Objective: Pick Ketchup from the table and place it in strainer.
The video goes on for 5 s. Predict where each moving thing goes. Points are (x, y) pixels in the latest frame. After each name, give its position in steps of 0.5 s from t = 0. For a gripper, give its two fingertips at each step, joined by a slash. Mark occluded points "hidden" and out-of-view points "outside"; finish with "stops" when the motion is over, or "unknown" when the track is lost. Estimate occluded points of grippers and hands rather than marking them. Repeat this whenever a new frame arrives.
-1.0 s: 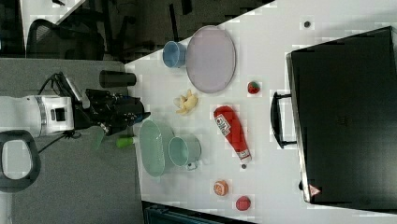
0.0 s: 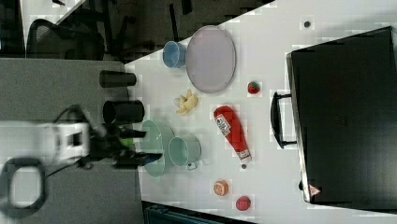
red ketchup bottle: (232, 132) (232, 132) (232, 132) (232, 131) (231, 130) (229, 130) (194, 134) (159, 139) (124, 144) (140, 146) (156, 147)
black robot gripper: (161, 156)/(146, 134) (199, 143)/(189, 135) (218, 134)/(210, 131) (229, 129)/(221, 126) (235, 130)/(226, 127) (240, 131)/(230, 128) (206, 136)/(196, 134) (171, 141)/(161, 140) (137, 145)/(127, 145) (149, 148)/(140, 147) (160, 151)/(152, 150)

